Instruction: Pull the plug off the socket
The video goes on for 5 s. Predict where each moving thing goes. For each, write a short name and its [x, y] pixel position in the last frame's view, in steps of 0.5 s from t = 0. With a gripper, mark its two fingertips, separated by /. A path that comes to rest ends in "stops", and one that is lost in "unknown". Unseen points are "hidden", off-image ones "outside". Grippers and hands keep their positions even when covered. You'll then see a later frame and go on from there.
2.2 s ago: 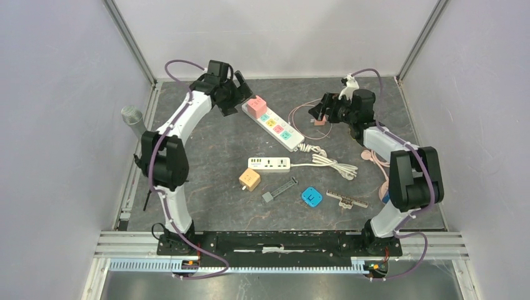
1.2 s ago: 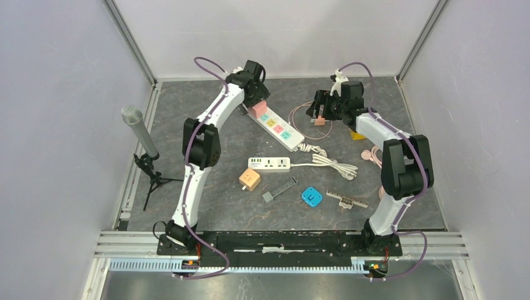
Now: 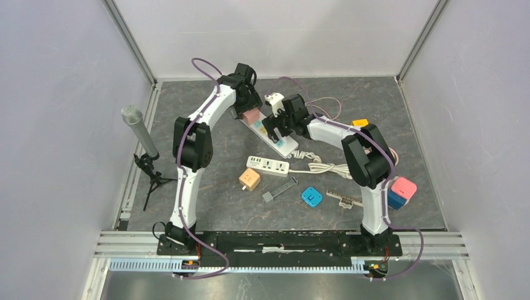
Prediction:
pink cube adapter: [251, 114] [250, 115] [248, 114] [247, 113] [245, 113] [243, 113] [241, 112] [243, 112] [243, 112] [237, 106] [241, 111]
power strip with coloured sockets: [268, 132] [268, 132] [266, 131] [265, 130] [264, 129] [262, 129] [260, 128] stops
robot's left gripper: [243, 117]/[258, 109] [241, 118]/[258, 110] [241, 118]/[255, 109] [241, 118]/[254, 109] [242, 119]/[255, 109] [239, 120]/[251, 109] stops

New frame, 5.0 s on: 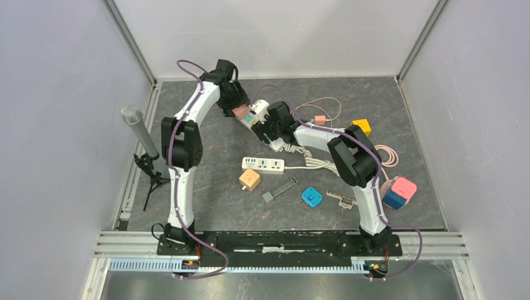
pink cube adapter: [241, 111] [239, 108] [237, 109] [236, 122] [234, 134] [230, 141] stops
robot's left gripper: [237, 115]/[250, 107] [233, 112]/[246, 102] [232, 107]/[245, 98] [227, 125]/[240, 117] [231, 132]/[244, 125] [224, 145]/[239, 140] [213, 124]/[233, 119] [214, 110]/[234, 103] [231, 120]/[250, 114] [229, 129]/[248, 123] [229, 130]/[248, 124]
robot's right gripper: [263, 138]/[274, 126] [262, 137]/[273, 124] [261, 137]/[273, 125] [260, 135]/[273, 124] [271, 101]/[288, 94] [282, 106]/[299, 101] [289, 105]/[308, 100] [326, 109]/[350, 107] [380, 140]/[404, 150] [402, 169]/[426, 186] [393, 178]/[415, 195]

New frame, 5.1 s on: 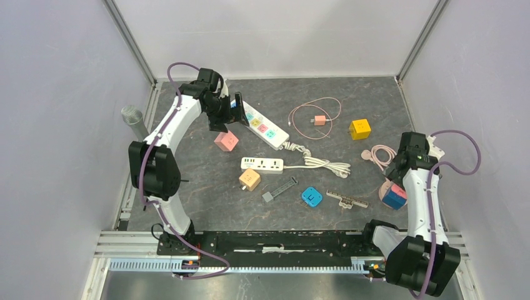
flat pink plug: [399, 189] [396, 180] [369, 153] [363, 147] hidden hidden [359, 143] [357, 142] [356, 141] stops
blue cube adapter: [394, 196] [391, 187] [364, 159] [360, 153] [360, 153] [358, 153] [355, 150] [354, 149] stops
round pink socket: [389, 191] [384, 183] [356, 157] [352, 152] [352, 152] [350, 150] [349, 147] stops
yellow cube adapter: [359, 129] [359, 129] [345, 112] [342, 108] stops
small pink charger with cable: [320, 120] [320, 120] [314, 117] [311, 115] [311, 115] [311, 115] [310, 114] [309, 114] stops
robot's left gripper: [229, 130]/[248, 124] [229, 128]/[248, 122] [232, 121]/[251, 115] [226, 120]/[245, 113] [246, 127]/[261, 117] [289, 146]/[302, 139] [329, 158]/[339, 151] [341, 149]/[346, 146] [345, 151]/[350, 147] stops
robot's right gripper: [393, 180]/[414, 196] [390, 171]/[407, 182] [357, 142]/[374, 148] [351, 145]/[374, 151] [354, 143]/[373, 145] [353, 141]/[369, 144] [351, 137]/[367, 141] [348, 136]/[364, 141] [348, 136]/[364, 140] [349, 135]/[365, 139] [347, 134]/[364, 135]

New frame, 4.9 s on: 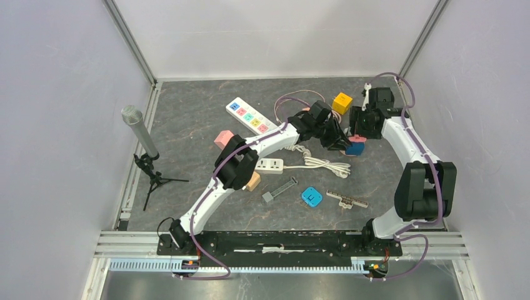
flat pink plug: [358, 138] [356, 132] [354, 122] [355, 113] [376, 139] [367, 180] stops
robot's left gripper: [345, 150]/[350, 147] [344, 150]/[350, 146] [345, 148]/[351, 143] [343, 148]/[350, 143] [337, 146]/[347, 138] [318, 127]/[333, 122] [309, 127]/[326, 124] [309, 130]/[324, 126] [315, 147]/[329, 141] [328, 148]/[338, 142] [329, 146]/[336, 142]
robot's right gripper: [348, 134]/[364, 136] [350, 133]/[366, 136] [348, 132]/[364, 134] [347, 106]/[363, 109] [368, 133]/[385, 139] [358, 175]/[374, 180] [356, 179]/[376, 185] [354, 149]/[375, 154] [344, 139]/[363, 142] [343, 140]/[358, 142] [341, 148]/[355, 150]

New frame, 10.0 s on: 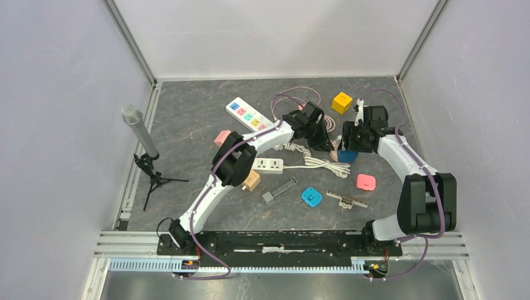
blue cube adapter: [348, 152] [349, 152] [349, 152] [348, 152] [345, 152] [346, 152] [349, 152] [348, 150] [340, 135] [362, 131] [374, 144]
robot's right gripper: [338, 147]/[352, 148] [338, 147]/[353, 147] [337, 149]/[352, 147] [336, 149]/[350, 148] [334, 146]/[349, 145] [337, 147]/[351, 146] [336, 154]/[355, 153] [339, 153]/[354, 153] [330, 132]/[344, 132] [355, 125]/[371, 128] [367, 145]/[382, 151]

